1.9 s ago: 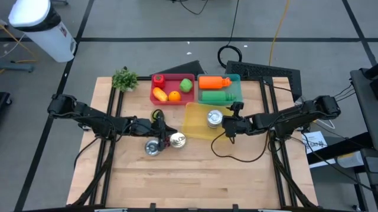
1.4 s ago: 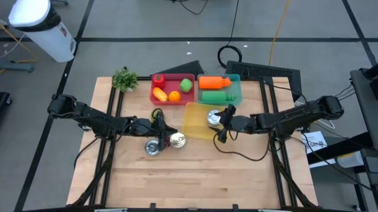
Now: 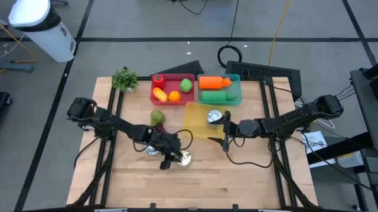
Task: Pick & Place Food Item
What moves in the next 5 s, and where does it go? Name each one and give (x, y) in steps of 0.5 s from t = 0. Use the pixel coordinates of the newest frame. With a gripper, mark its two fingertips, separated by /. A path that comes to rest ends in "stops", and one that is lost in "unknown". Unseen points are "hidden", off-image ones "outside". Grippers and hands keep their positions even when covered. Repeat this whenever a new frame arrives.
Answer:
gold-lidded tin with blue label: (184, 158) (182, 157) (180, 157) (177, 157) (181, 158) (184, 157) (184, 156) (184, 156) (185, 155) (186, 156) (188, 151)
robot's left gripper: (182, 156)/(181, 162) (176, 152)/(175, 158) (173, 153)/(173, 154) (171, 157)/(171, 157) (170, 160)/(170, 160) (171, 159)/(171, 159) (172, 159)/(172, 159) (172, 157)/(172, 157) (172, 157)/(172, 157) (173, 154)/(173, 154) (176, 143)/(176, 144)
robot's right gripper: (207, 137)/(209, 123) (208, 147)/(207, 132) (207, 146)/(207, 132) (207, 146)/(207, 132) (207, 148)/(207, 134) (198, 160)/(196, 146) (195, 159)/(192, 149) (196, 161)/(192, 153) (193, 158)/(189, 151) (189, 160)/(186, 155) (191, 156)/(189, 151)

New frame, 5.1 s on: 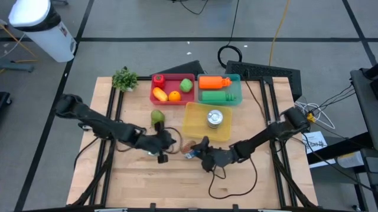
gold-lidded tin with blue label: (189, 150) (192, 123) (193, 118) (194, 119) (195, 119) (195, 119) (195, 119) (193, 123) (192, 131) stops
robot's left gripper: (176, 141)/(176, 142) (178, 135)/(178, 136) (178, 130)/(178, 130) stops
robot's right gripper: (192, 153)/(190, 148) (194, 126)/(195, 120) (195, 122)/(194, 117) (194, 123)/(194, 113) (191, 123)/(194, 112) (191, 110)/(194, 101) (194, 106)/(194, 106) (193, 114)/(193, 114) (194, 127)/(194, 127) (193, 135)/(193, 135) (193, 140)/(193, 129)

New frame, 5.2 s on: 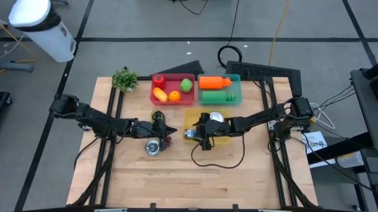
gold-lidded tin with blue label: (192, 134) (192, 131) (192, 132) (192, 131) (192, 128) (195, 126) hidden hidden (213, 128) (208, 129) (203, 129)
robot's right gripper: (192, 139)/(193, 126) (192, 135)/(193, 125) (193, 138)/(194, 128) (193, 135)/(192, 128) (194, 131)/(192, 123) (193, 130)/(193, 122) (193, 127)/(194, 118) (198, 128)/(200, 118) (212, 133)/(215, 124) (212, 135)/(215, 126) (210, 136)/(211, 129)

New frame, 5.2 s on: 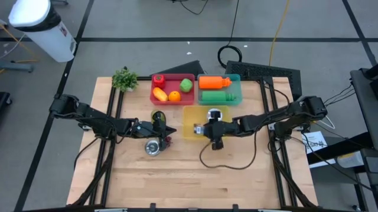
gold-lidded tin with blue label: (201, 130) (197, 127) (192, 125) (189, 123) (189, 123) (189, 122) (190, 121) (188, 125) stops
robot's left gripper: (177, 130)/(177, 130) (177, 130)/(177, 130) (176, 130)/(176, 131) (176, 130)/(176, 130) (176, 130)/(176, 130) (176, 130)/(176, 130) (176, 130)/(176, 130) (175, 130)/(176, 131) (165, 120)/(167, 124) (149, 122)/(155, 128) (143, 122)/(149, 128)
robot's right gripper: (204, 134)/(204, 126) (199, 126)/(196, 121) (194, 125)/(192, 119) (192, 127)/(193, 117) (191, 130)/(189, 119) (190, 127)/(187, 117) (194, 127)/(191, 117) (200, 133)/(198, 123) (205, 133)/(205, 122) (210, 134)/(210, 124) (211, 134)/(211, 124)

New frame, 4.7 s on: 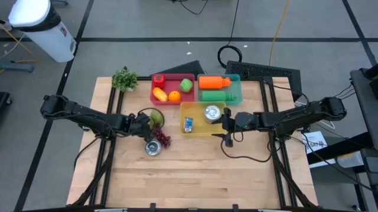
green pear: (156, 118) (155, 118) (156, 118) (156, 115) (156, 112) (156, 114) (158, 117) (168, 129) (174, 138) (176, 142) (176, 142)
robot's left gripper: (147, 124)/(153, 130) (142, 121)/(147, 128) (145, 120)/(150, 128) (147, 120)/(149, 125) (148, 121)/(148, 121) (148, 125)/(148, 125) (150, 124)/(150, 124) (155, 138)/(155, 138) (160, 143)/(160, 143) (162, 147)/(162, 147) (164, 145)/(164, 145)
robot's right gripper: (211, 134)/(211, 124) (211, 134)/(211, 124) (211, 134)/(211, 124) (211, 134)/(211, 124) (211, 134)/(211, 124) (211, 134)/(211, 124) (209, 133)/(209, 123) (198, 142)/(197, 131) (182, 151)/(180, 135) (178, 151)/(175, 134) (177, 150)/(174, 134)

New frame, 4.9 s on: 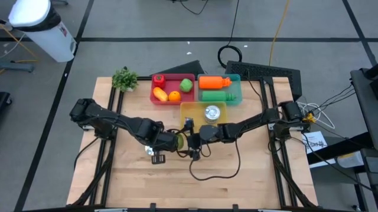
green pear: (176, 142) (177, 141) (179, 143) (180, 141) (180, 138) (180, 134) (178, 131) (176, 127) (174, 124) (166, 94) (161, 77)
robot's left gripper: (164, 145)/(164, 145) (165, 145)/(165, 145) (167, 142)/(167, 143) (171, 130)/(172, 136) (170, 128)/(172, 137) (175, 127)/(177, 138) (178, 128)/(179, 139) (179, 129)/(180, 136) (172, 121)/(173, 126) (162, 83)/(165, 88) (163, 75)/(167, 78)
robot's right gripper: (178, 152)/(175, 135) (175, 148)/(173, 134) (177, 149)/(175, 136) (179, 149)/(177, 136) (183, 143)/(182, 129) (177, 140)/(178, 126) (177, 140)/(178, 126) (177, 140)/(178, 126) (182, 138)/(182, 121) (199, 127)/(201, 110) (201, 125)/(204, 108)

